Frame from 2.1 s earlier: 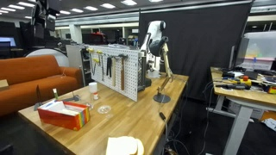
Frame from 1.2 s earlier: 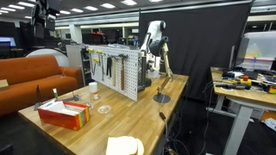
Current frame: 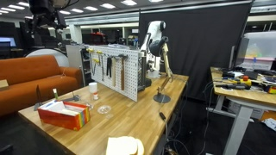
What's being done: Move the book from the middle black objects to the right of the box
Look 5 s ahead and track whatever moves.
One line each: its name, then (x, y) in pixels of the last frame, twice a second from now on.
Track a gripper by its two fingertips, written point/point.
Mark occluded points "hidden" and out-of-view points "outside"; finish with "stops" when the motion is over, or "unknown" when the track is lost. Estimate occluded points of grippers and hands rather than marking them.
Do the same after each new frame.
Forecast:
black two-finger gripper: (33, 38)/(59, 39) (34, 43)/(59, 42) (34, 47)/(60, 45) (33, 51)/(58, 49) (34, 59)/(53, 57) (35, 66)/(53, 63) (35, 68)/(53, 66) (42, 78)/(59, 76) (44, 81)/(60, 79) (46, 85)/(61, 82) (47, 88)/(63, 86)

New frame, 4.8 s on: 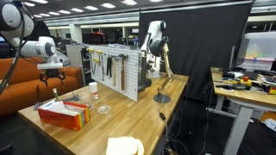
small white book with carrot cover: (56, 95) (56, 95) (56, 95) (58, 94) (60, 90) (63, 76) (76, 67) (81, 68) (83, 77) (85, 88) (87, 99)
black two-finger gripper: (47, 87)/(63, 84) (47, 90)/(63, 88) (49, 95)/(64, 93) (54, 93)/(62, 92) (57, 89)/(61, 88) (61, 75)/(64, 74) (73, 66)/(76, 65) (76, 67)/(79, 67) (77, 75)/(80, 76) (79, 86)/(81, 87) (81, 97)/(83, 99)

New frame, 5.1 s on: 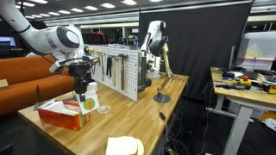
small white book with carrot cover: (88, 102) (87, 107) (87, 111) (86, 115) (85, 117) (84, 118) (84, 118) (83, 119) (85, 121) stops
black two-finger gripper: (81, 100)/(83, 102) (80, 106)/(82, 107) (80, 111)/(82, 112) (79, 115)/(81, 116) (78, 117)/(80, 118) (77, 118)/(79, 119) (77, 118)/(79, 119) (76, 118)/(79, 120) (73, 116)/(80, 120) stops

